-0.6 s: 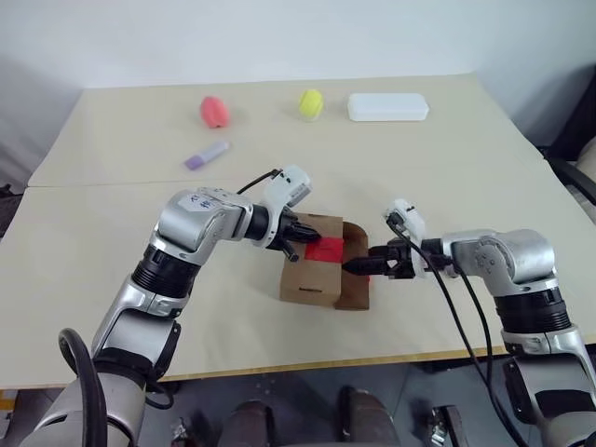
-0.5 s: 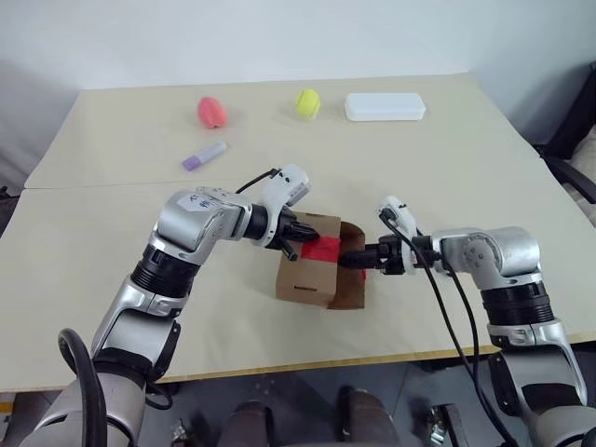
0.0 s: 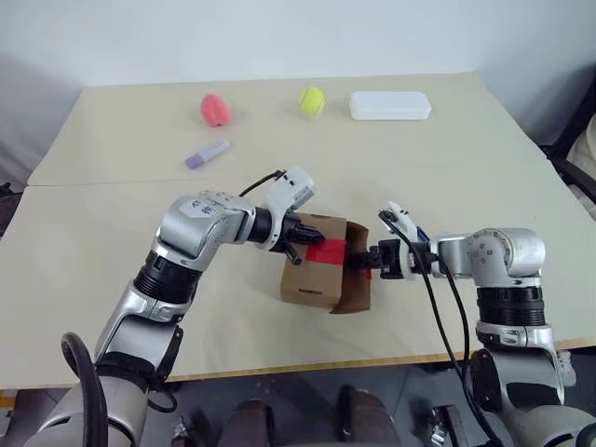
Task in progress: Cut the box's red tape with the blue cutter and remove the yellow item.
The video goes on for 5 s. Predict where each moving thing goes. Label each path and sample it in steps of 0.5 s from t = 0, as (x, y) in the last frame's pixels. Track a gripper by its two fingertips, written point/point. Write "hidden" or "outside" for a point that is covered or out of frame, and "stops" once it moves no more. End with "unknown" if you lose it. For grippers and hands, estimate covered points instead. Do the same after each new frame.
cardboard box with red tape: (325, 264) (333, 244) (342, 224) (348, 227) (355, 226) (368, 233) (369, 245) (370, 257) (369, 259) (370, 257) (365, 255)
yellow plush toy: hidden hidden (340, 237) hidden hidden (366, 245) (372, 257) (378, 269) (373, 271) (368, 269) (383, 257)
left gripper: (323, 239)/(325, 236) (315, 243)/(317, 239) (306, 247)/(308, 242) (319, 228)/(321, 225) (333, 228)/(336, 225) (331, 233)/(334, 230) (319, 242)/(322, 238) (307, 250)/(310, 246) (335, 247)/(338, 242) (335, 263)/(338, 259) (303, 287)/(306, 282)
right gripper: (343, 263)/(344, 259) (340, 228)/(342, 224) (337, 193)/(340, 190) (347, 199)/(349, 196) (356, 199)/(358, 196) (377, 205)/(379, 202) (385, 220)/(388, 217) (393, 235)/(396, 231) (391, 237)/(394, 233) (391, 232)/(394, 228) (393, 227)/(396, 223)

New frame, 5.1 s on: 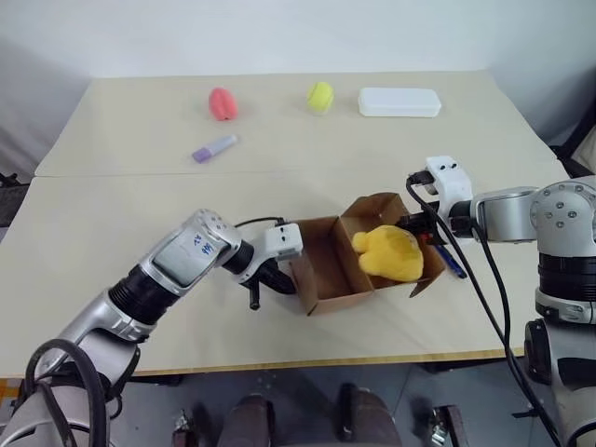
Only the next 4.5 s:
cardboard box with red tape: (363, 255) (360, 257) (353, 260) (356, 262) (358, 264) (360, 264) (361, 269) (365, 268) (357, 263) (357, 262)
yellow plush toy: (389, 253) (391, 264) (390, 269) (397, 274) (401, 277) (402, 275) (406, 274) (414, 252) (363, 163) (229, 195)
left gripper: (296, 293)/(299, 289) (303, 281)/(306, 276) (283, 267)/(277, 246) (258, 221)/(243, 190) (327, 224)/(324, 187) (386, 276)/(399, 238) (398, 287)/(409, 263) (406, 256)/(412, 244) (356, 167)/(358, 159) (229, 200)/(228, 192)
right gripper: (394, 226)/(397, 222) (380, 237)/(383, 233) (374, 239)/(377, 235) (388, 216)/(399, 213) (452, 225)/(481, 210) (495, 281)/(533, 249) (497, 291)/(538, 254) (496, 286)/(541, 250) (472, 266)/(507, 222) (440, 247)/(462, 203)

